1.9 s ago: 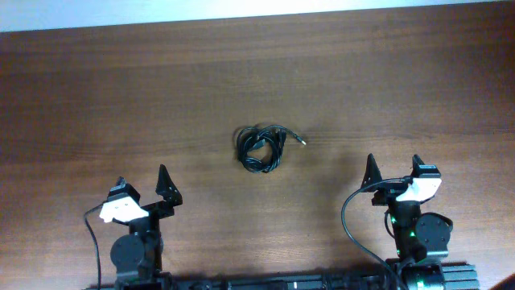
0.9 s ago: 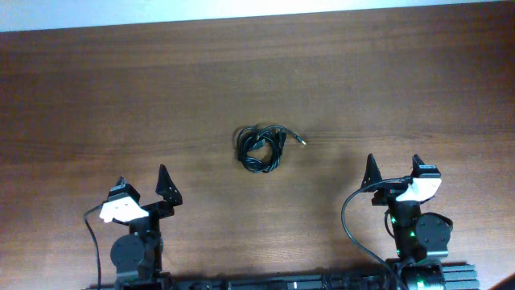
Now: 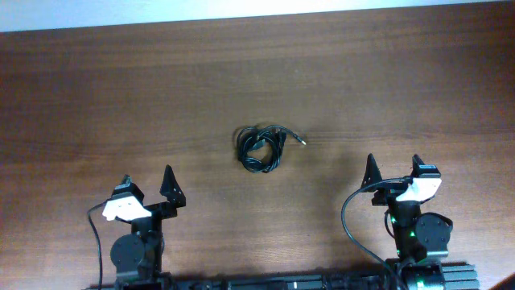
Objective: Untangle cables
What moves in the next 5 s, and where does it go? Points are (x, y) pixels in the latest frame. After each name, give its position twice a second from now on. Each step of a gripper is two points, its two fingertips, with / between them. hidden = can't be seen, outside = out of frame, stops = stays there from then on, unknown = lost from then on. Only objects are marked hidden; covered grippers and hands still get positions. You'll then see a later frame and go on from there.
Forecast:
black coiled cable bundle: (262, 147) (262, 147) (262, 147) (262, 147) (260, 149) (246, 155) (235, 158) (226, 159) (221, 157) (220, 154) (220, 169)
robot's left gripper: (129, 177)/(167, 166) (137, 176)/(175, 169) (134, 171)/(177, 170) (174, 146)/(212, 150) (226, 152)/(256, 155) (243, 160)/(247, 159) (190, 148)/(216, 157) (186, 160)/(216, 149) (186, 147)/(206, 151) (192, 139)/(192, 139) (224, 154)/(233, 155)

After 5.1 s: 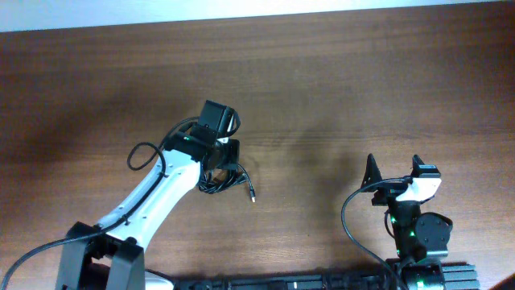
black coiled cable bundle: (220, 172) (222, 169) (230, 151) (233, 138) (229, 142) (225, 145) (232, 149) (249, 155) (252, 153) (250, 156) (249, 158)
robot's left gripper: (216, 153)/(232, 155) (204, 154)/(222, 170) (217, 147)/(217, 147) (224, 140)/(224, 140) (214, 147)/(214, 147) (212, 152)/(213, 152) (218, 156)/(218, 155) (231, 161)/(231, 161) (197, 159)/(241, 157) (214, 143)/(243, 147) (231, 161)/(245, 168)
robot's right gripper: (371, 156)/(412, 156) (371, 156)/(412, 156) (371, 156)/(412, 156) (371, 156)/(412, 156) (368, 156)/(407, 156) (329, 183)/(344, 173) (286, 166)/(293, 153) (263, 159)/(263, 159) (267, 157)/(268, 156) (274, 166)/(274, 166) (274, 173)/(274, 172)

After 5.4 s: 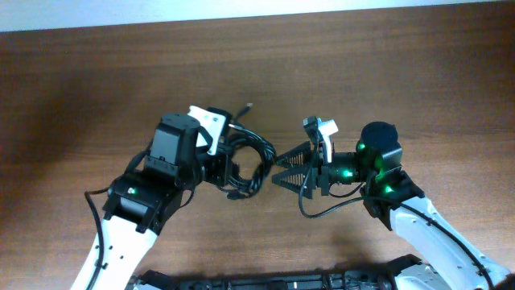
black coiled cable bundle: (248, 160) (250, 159) (253, 160) (254, 152) (247, 149) (240, 145) (238, 149) stops
robot's left gripper: (231, 150)/(231, 150) (225, 149)/(225, 149) (242, 151)/(243, 151) (253, 147)/(253, 147) (216, 129)/(217, 129) (223, 135)/(223, 134) (227, 139)/(227, 138) (217, 137)/(217, 136) (212, 136)/(212, 135) (226, 140)/(226, 140) (240, 135)/(240, 135)
robot's right gripper: (273, 178)/(276, 161) (251, 176)/(254, 164) (248, 167)/(250, 163) (252, 158)/(263, 150) (258, 169)/(266, 165) (260, 159)/(261, 159) (259, 180)/(259, 180) (251, 192)/(264, 188) (249, 169)/(259, 171) (253, 166)/(258, 169) (251, 172)/(257, 172)

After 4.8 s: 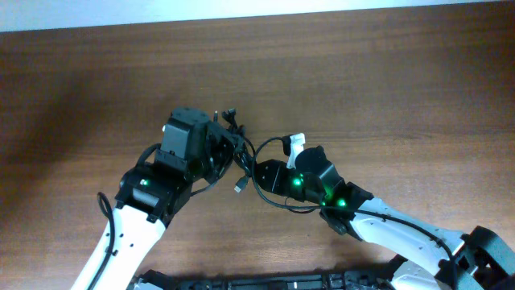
black coiled cable bundle: (236, 149) (237, 147) (246, 135) (248, 135) (245, 137) (248, 140) (259, 144) (261, 144) (261, 142) (264, 141) (268, 148)
robot's left gripper: (238, 140)/(238, 140) (236, 135)/(236, 134) (234, 128)/(234, 127) (233, 127)/(233, 127) (234, 128)/(234, 128) (241, 123)/(241, 123) (248, 137)/(248, 137) (252, 120)/(252, 120) (253, 130)/(253, 130) (228, 117)/(228, 117) (267, 126)/(267, 126)
robot's right gripper: (248, 171)/(253, 172) (254, 172)/(263, 172) (257, 165)/(266, 169) (272, 154)/(277, 159) (259, 153)/(261, 157) (256, 164)/(256, 164) (256, 172)/(256, 172) (271, 174)/(271, 174) (260, 151)/(260, 151) (263, 163)/(263, 163) (279, 156)/(298, 152)

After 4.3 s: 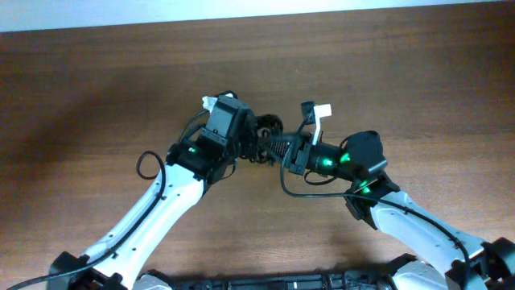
black coiled cable bundle: (262, 139) (266, 145) (270, 152) (273, 147) (274, 142) (268, 139) (253, 132) (251, 130) (258, 133) (257, 141) (271, 150)
robot's left gripper: (245, 132)/(245, 132) (240, 116)/(240, 116) (273, 129)/(282, 138) (250, 142)/(263, 147) (252, 144)/(266, 150) (227, 128)/(227, 128) (232, 132)/(232, 132) (228, 134)/(228, 134) (245, 140)/(245, 140) (231, 125)/(245, 123) (226, 121)/(242, 133)
robot's right gripper: (259, 140)/(259, 140) (273, 159)/(290, 160) (283, 155)/(284, 155) (286, 147)/(286, 147) (284, 144)/(284, 144) (283, 156)/(296, 158) (273, 137)/(280, 135) (264, 140)/(277, 136) (262, 140)/(263, 140) (257, 145)/(258, 145) (275, 156)/(275, 156)

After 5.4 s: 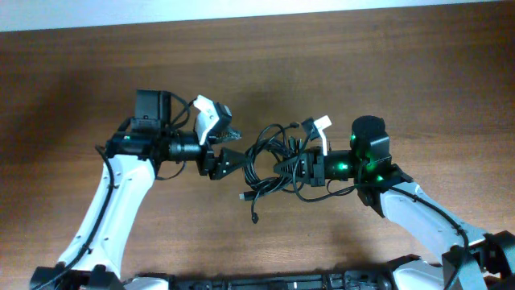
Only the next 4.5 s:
black coiled cable bundle: (272, 163) (265, 159) (254, 139) (250, 135) (269, 145) (260, 139) (251, 135) (259, 142) (272, 152) (279, 156)
robot's left gripper: (241, 136)/(252, 159) (257, 156)/(257, 157) (232, 133)/(232, 134) (231, 134)/(232, 134) (262, 144)/(263, 145) (262, 142)/(263, 142) (229, 131)/(229, 131) (251, 141)/(251, 141) (246, 141)/(247, 141) (266, 152)/(266, 152)
robot's right gripper: (276, 168)/(276, 168) (275, 170)/(276, 168) (258, 174)/(273, 170) (255, 180)/(255, 180) (272, 143)/(272, 143) (266, 148)/(279, 151) (278, 140)/(293, 145) (323, 140)/(340, 153) (292, 148)/(309, 149) (368, 150)/(390, 170)

